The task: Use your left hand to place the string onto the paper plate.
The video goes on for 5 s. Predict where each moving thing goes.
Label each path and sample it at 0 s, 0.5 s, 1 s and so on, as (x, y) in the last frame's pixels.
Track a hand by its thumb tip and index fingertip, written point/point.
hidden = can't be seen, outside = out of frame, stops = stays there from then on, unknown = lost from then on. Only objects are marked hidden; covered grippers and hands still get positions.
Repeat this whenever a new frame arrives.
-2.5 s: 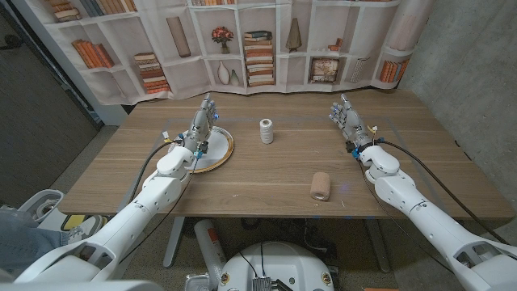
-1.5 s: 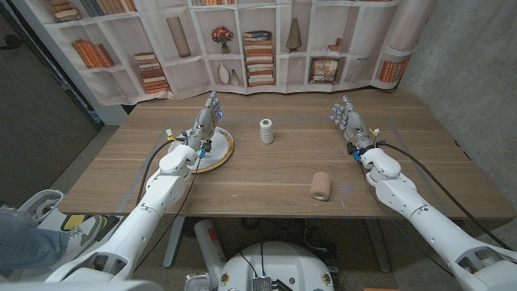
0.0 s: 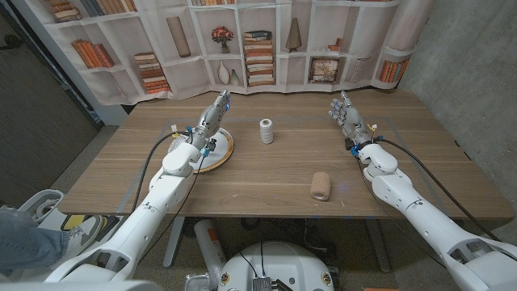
left robot hand: (226, 91)/(229, 95) (231, 93)/(231, 94) (236, 95)/(234, 94) (242, 99)/(237, 94) (250, 102)/(240, 94) (256, 105)/(244, 94) (262, 109)/(249, 95) (267, 112)/(254, 98) (272, 116)/(259, 102) (274, 120)/(262, 104) (273, 121)/(263, 106)

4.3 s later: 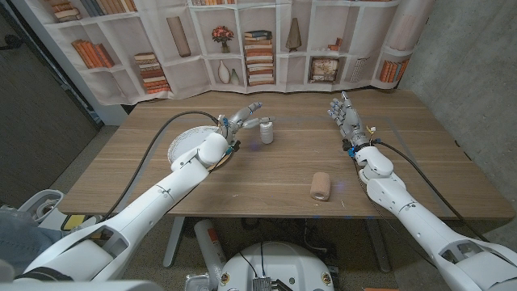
left robot hand: (275, 119)/(261, 103) (273, 121)/(263, 105) (274, 123)/(265, 107) (274, 125)/(268, 109) (273, 126)/(269, 110) stops

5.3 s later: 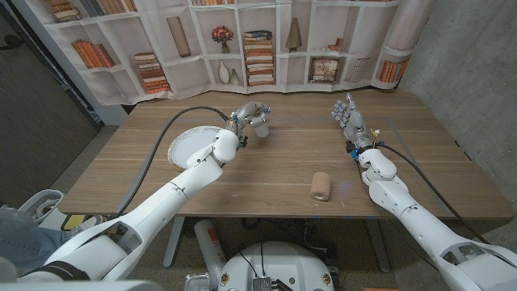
white string spool: (260, 124) (258, 124) (254, 123) (250, 123) (249, 123) (243, 122) (236, 121) (228, 120) (221, 117) (214, 116) (206, 115)
left robot hand: (266, 120)/(271, 110) (263, 119)/(268, 108) (258, 117)/(264, 107) (255, 116)/(260, 108) (253, 116)/(258, 108) (247, 115)/(253, 107) (241, 114)/(248, 105) (233, 112)/(240, 103) (225, 109)/(233, 100) (220, 109)/(227, 99) (211, 108)/(218, 99)
right robot hand: (348, 93)/(338, 101) (347, 92)/(336, 100) (344, 91)/(334, 99) (343, 91)/(333, 99) (344, 91)/(334, 99) (344, 92)/(334, 100) (342, 92)/(333, 100) (340, 91)/(331, 100) (337, 90)/(330, 98) stops

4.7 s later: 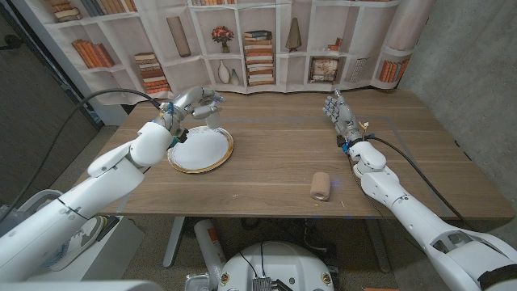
white string spool: (211, 116) (203, 115) (198, 118) (194, 121) (196, 126) (198, 131) (198, 134) (198, 137) (198, 139) (201, 140) (202, 141)
left robot hand: (217, 109)/(225, 99) (208, 107)/(214, 99) (203, 111)/(209, 102) (199, 114)/(205, 106) (199, 119)/(205, 110) (202, 124)/(208, 116) (203, 127)/(209, 119) (203, 130)/(209, 122) (204, 132)/(210, 125) stops

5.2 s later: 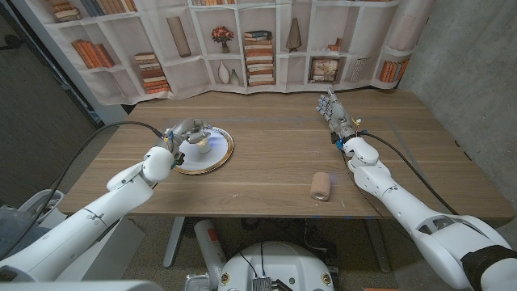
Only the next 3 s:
left robot hand: (208, 134)/(211, 127) (208, 135)/(210, 126) (211, 135)/(210, 125) (215, 134)/(211, 124) (216, 132)/(208, 121) (214, 129)/(206, 118) (213, 122)/(205, 111)

